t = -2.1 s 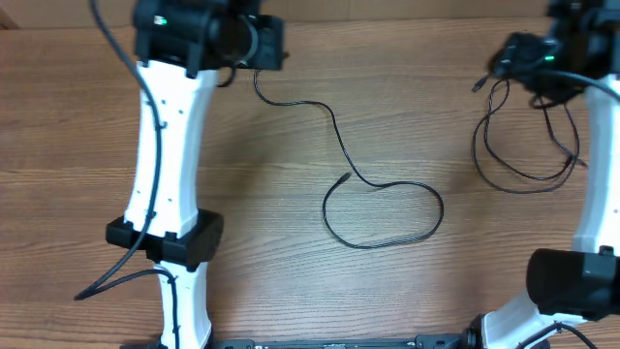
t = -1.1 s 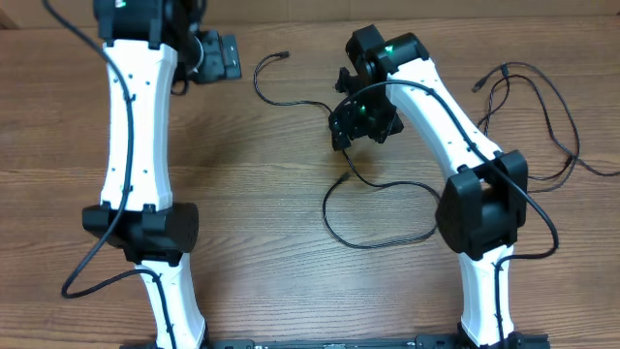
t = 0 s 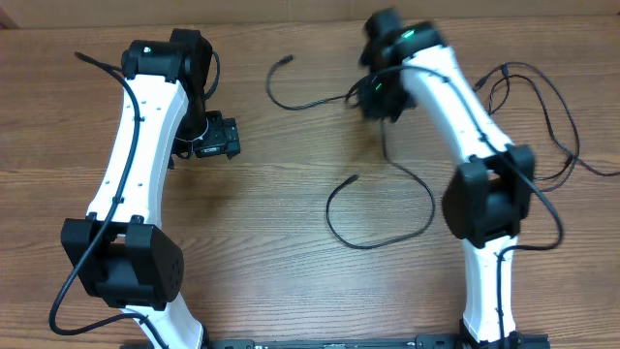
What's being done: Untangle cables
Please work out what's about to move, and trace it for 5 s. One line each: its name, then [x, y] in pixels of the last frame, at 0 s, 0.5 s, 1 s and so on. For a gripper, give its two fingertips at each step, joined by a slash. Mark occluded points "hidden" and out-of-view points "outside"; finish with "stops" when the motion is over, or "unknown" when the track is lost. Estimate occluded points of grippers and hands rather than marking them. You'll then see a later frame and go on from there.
black cable with small plugs: [370, 163] [528, 121] [550, 121] [544, 134] [537, 140] [530, 147] [523, 153] stops
robot's left gripper: [177, 167]/[229, 157] [181, 165]/[233, 155] [184, 165]/[235, 154] [185, 164]/[236, 153] [193, 141]/[242, 130] [211, 126]/[261, 125] [171, 170]/[225, 165] [144, 186]/[203, 174] [119, 223]/[181, 205] [121, 236]/[182, 218] [121, 236]/[182, 218]
robot's right gripper: [381, 107]/[381, 107] outside outside outside [549, 19]/[593, 36] [448, 79]/[497, 84] [447, 125]/[495, 134] [453, 122]/[506, 125] [471, 167]/[533, 165] [472, 175]/[533, 173] [471, 165]/[532, 162]

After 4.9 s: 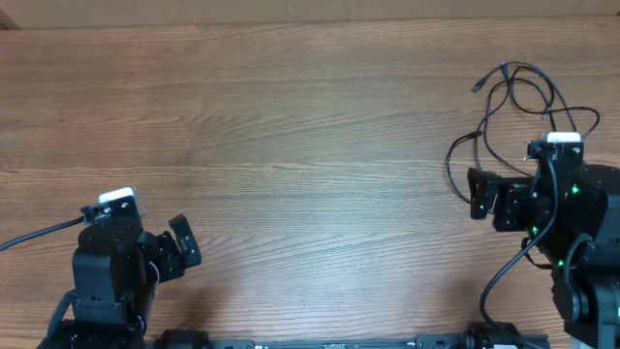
robot's left gripper: [121, 236]/[182, 218] [121, 237]/[182, 219] [121, 237]/[183, 219] [121, 237]/[182, 219] [121, 237]/[183, 219] [121, 237]/[182, 219] [122, 239]/[183, 221] [146, 219]/[199, 205] [146, 196]/[198, 189] [171, 201]/[224, 203] [174, 203]/[226, 206]
robot's right gripper: [472, 172]/[534, 171] [446, 169]/[506, 149] [456, 187]/[515, 176] [444, 196]/[496, 191] stops

